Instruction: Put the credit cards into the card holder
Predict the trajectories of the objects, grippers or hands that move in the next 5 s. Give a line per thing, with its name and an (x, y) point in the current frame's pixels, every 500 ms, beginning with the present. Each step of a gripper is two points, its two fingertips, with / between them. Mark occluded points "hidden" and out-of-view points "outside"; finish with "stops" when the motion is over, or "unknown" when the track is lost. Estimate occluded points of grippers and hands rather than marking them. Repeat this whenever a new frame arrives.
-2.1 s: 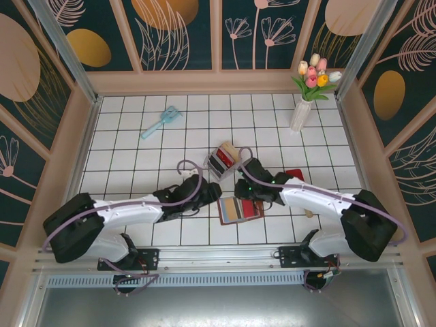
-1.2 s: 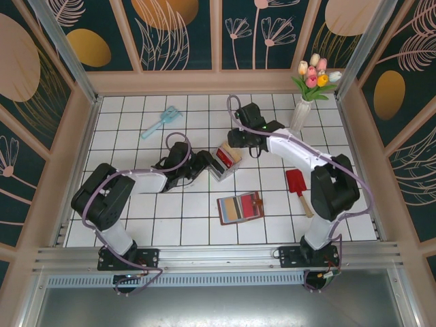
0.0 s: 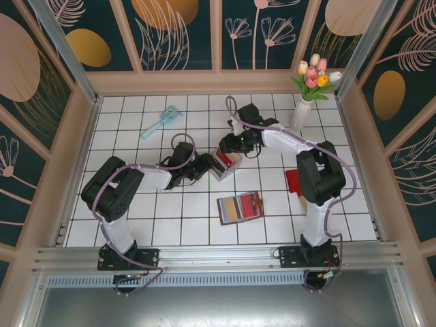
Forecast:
gold card with black stripe: (230, 151) (230, 151) (230, 151) (230, 151) (230, 151) (231, 146) (231, 137) (232, 136) (233, 143) (238, 150) (246, 165)
robot's left gripper: (207, 169)/(214, 162) (207, 169)/(214, 162) (207, 169)/(214, 162) (207, 169)/(215, 162) (207, 169)/(215, 162) (208, 169)/(215, 162) (208, 169)/(215, 162) (208, 169)/(215, 162) (208, 169)/(215, 162) (206, 168)/(215, 161) (206, 178)/(217, 172)
robot's right gripper: (222, 150)/(231, 150) (221, 151)/(229, 151) (219, 151)/(229, 150) (220, 151)/(229, 150) (222, 149)/(228, 149) (226, 146)/(228, 146) (236, 133)/(236, 133) (224, 142)/(224, 142) (229, 141)/(230, 141) (235, 140)/(235, 140) (247, 166)/(247, 166)

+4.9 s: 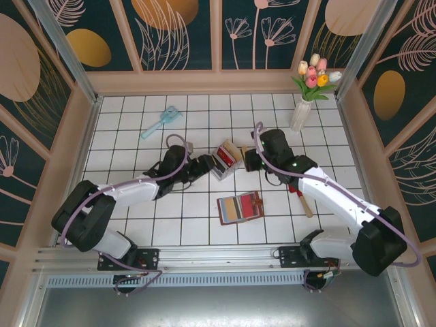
gold card with black stripe: (246, 157) (246, 197) (250, 200) (251, 201) (250, 195) (240, 194) (238, 194) hidden (234, 191) hidden hidden
robot's left gripper: (204, 170)/(214, 163) (214, 199)/(225, 193) (217, 208)/(228, 203) (225, 204)/(228, 203) (228, 201)/(229, 201) (229, 200)/(230, 199) (230, 200)/(230, 199) (228, 199)/(229, 198) stops
robot's right gripper: (247, 155)/(247, 155) (247, 194)/(247, 194) (254, 198)/(254, 198) (254, 198)/(254, 198) (252, 190)/(252, 191) (240, 191)/(241, 191) (239, 192)/(239, 192) (244, 190)/(244, 190) (233, 190)/(233, 190) (234, 191)/(234, 191) (241, 189)/(241, 189)

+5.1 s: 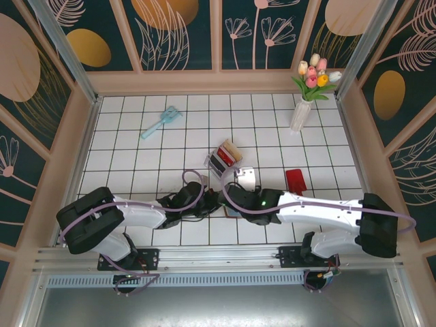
gold card with black stripe: hidden hidden (248, 190) (247, 198) (244, 198) (242, 197) (238, 197) (242, 187) (243, 192) (238, 196) (233, 198)
robot's left gripper: (224, 201)/(225, 200) (221, 202)/(221, 201) (220, 201)/(221, 200) (221, 200)/(222, 200) (215, 201)/(221, 199) stops
robot's right gripper: (241, 189)/(241, 189) (252, 185)/(253, 185) (251, 188)/(251, 188) (249, 196)/(249, 196) (245, 196)/(245, 196) (245, 193)/(245, 193) (241, 193)/(241, 193) (244, 186)/(244, 186) (246, 189)/(246, 190) (241, 192)/(242, 192) (240, 195)/(240, 195)

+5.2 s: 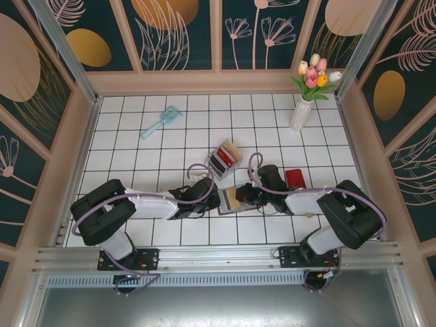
robot's left gripper: (217, 199)/(217, 199) (217, 199)/(218, 199) (217, 199)/(218, 199) (218, 199)/(218, 199) (217, 199)/(218, 198) (217, 199)/(218, 198) (213, 198)/(215, 198) (192, 179)/(199, 173) (201, 166)/(208, 157) (203, 167)/(210, 158) (205, 165)/(211, 158)
robot's right gripper: (234, 195)/(235, 195) (236, 196)/(238, 196) (235, 195)/(238, 195) (248, 190)/(251, 190) (241, 183)/(242, 183) (240, 195)/(240, 195) (238, 187)/(239, 187) (220, 158)/(225, 156) stops

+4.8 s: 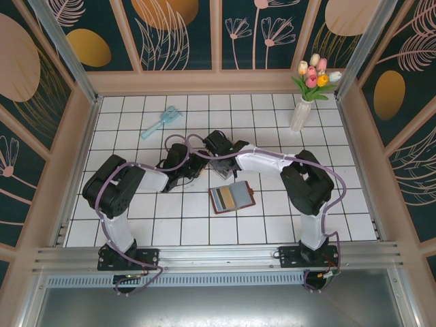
black card: (221, 163) (221, 163) (221, 162) (220, 160) (230, 142) (232, 137) (228, 141) (225, 144) (229, 144) (225, 154) (225, 156)
robot's left gripper: (205, 166)/(210, 158) (205, 165)/(211, 158) (205, 165)/(211, 158) (203, 167)/(209, 159) (198, 162)/(205, 153) (208, 151)/(212, 145) (220, 145)/(220, 143) (220, 144)/(220, 144) (205, 163)/(210, 154) (197, 168)/(204, 159) (198, 168)/(205, 159)
robot's right gripper: (220, 162)/(227, 157) (222, 159)/(228, 154) (223, 156)/(226, 154) (223, 156)/(224, 156) (225, 142)/(225, 142) (235, 137)/(235, 137) (231, 142)/(231, 142) (230, 142)/(231, 143) (233, 142)/(233, 142) (228, 150)/(228, 149) (225, 153)/(225, 153)

